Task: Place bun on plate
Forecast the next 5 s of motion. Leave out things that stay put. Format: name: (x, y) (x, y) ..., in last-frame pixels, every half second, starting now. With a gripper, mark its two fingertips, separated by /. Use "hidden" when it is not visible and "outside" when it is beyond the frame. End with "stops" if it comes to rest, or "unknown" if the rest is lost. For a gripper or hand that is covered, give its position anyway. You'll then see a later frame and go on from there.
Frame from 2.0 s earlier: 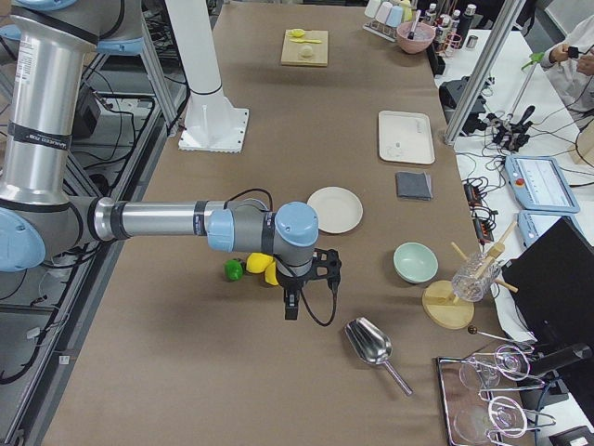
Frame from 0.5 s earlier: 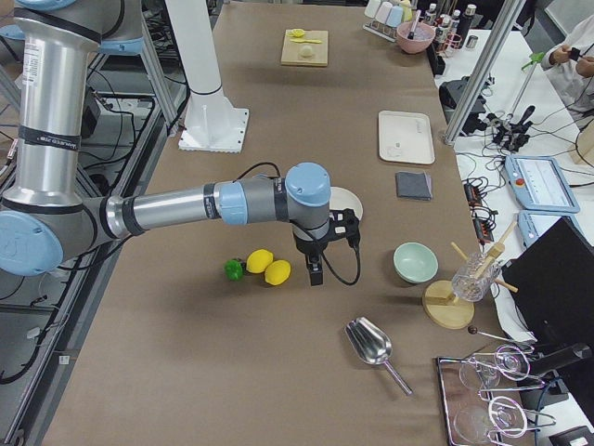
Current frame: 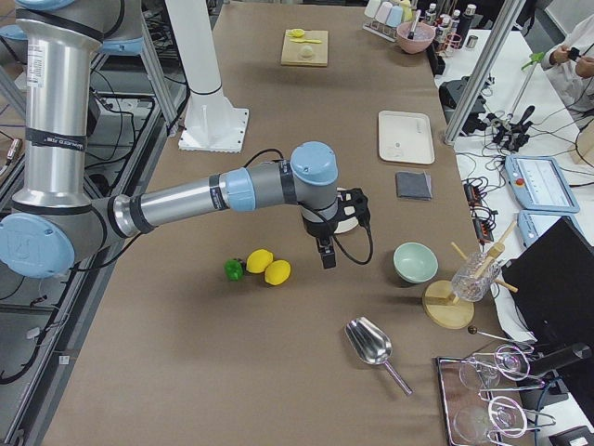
round cream plate: (334, 210) (334, 210) (334, 210) (334, 210) (334, 210) (334, 210) (335, 195) (337, 169) (338, 143) (329, 132) (317, 124)
robot's left gripper: outside outside (339, 10)/(335, 13) (336, 17)/(332, 20) stops
robot's right gripper: (325, 230)/(333, 259) (331, 213)/(336, 241) (322, 209)/(324, 235) (321, 223)/(320, 246) (337, 224)/(336, 243) (333, 224)/(332, 237) (331, 224)/(331, 227) (333, 201)/(333, 202) (331, 158)/(331, 159) (318, 133)/(318, 134) (309, 133)/(307, 135)

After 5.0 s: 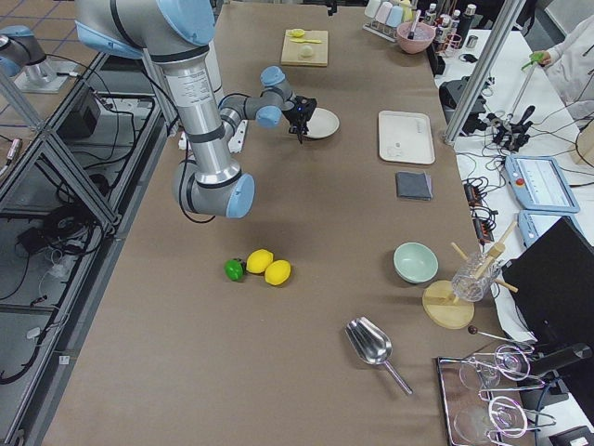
pale bun: (306, 51) (306, 51) (306, 51) (306, 51) (306, 51) (306, 51) (306, 51) (308, 53) (314, 65) (316, 83) (309, 112)
robot's left gripper: (334, 21)/(330, 23) (334, 22)/(330, 25) (331, 36)/(328, 42) (320, 45)/(317, 53) (311, 49)/(308, 58) (309, 54)/(306, 61) (308, 58)/(306, 62) (310, 63)/(309, 64) (318, 75)/(318, 76) (315, 101)/(315, 102) (309, 119)/(309, 120)
robot's right gripper: (308, 133)/(307, 135) (316, 123)/(310, 138) (335, 119)/(328, 136) (346, 130)/(343, 150) (342, 159)/(343, 182) (335, 182)/(338, 208) (333, 187)/(335, 213) (330, 192)/(333, 219) (321, 214)/(324, 241) (313, 234)/(315, 263) (308, 240)/(308, 270)

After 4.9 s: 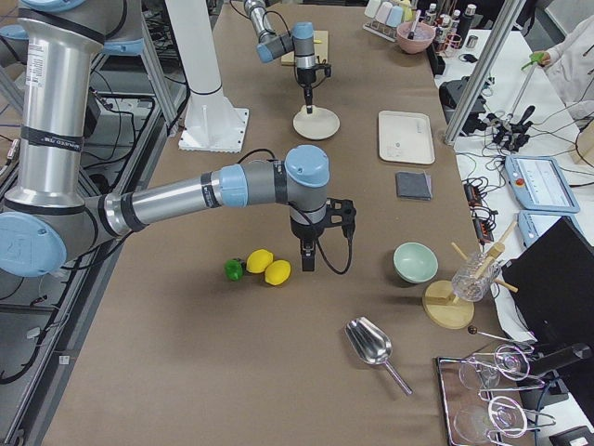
robot's left gripper: (309, 117)/(309, 118) (310, 121)/(310, 124) (311, 119)/(311, 125) (311, 118)/(311, 124) (319, 94)/(319, 103) (331, 47)/(329, 58) (346, 7)/(342, 16) outside outside outside outside
robot's right gripper: (309, 239)/(309, 269) (308, 241)/(308, 271) (308, 241)/(308, 271) (308, 241)/(308, 271) (304, 245)/(303, 275) (299, 252)/(296, 282) (295, 259)/(292, 290) stops

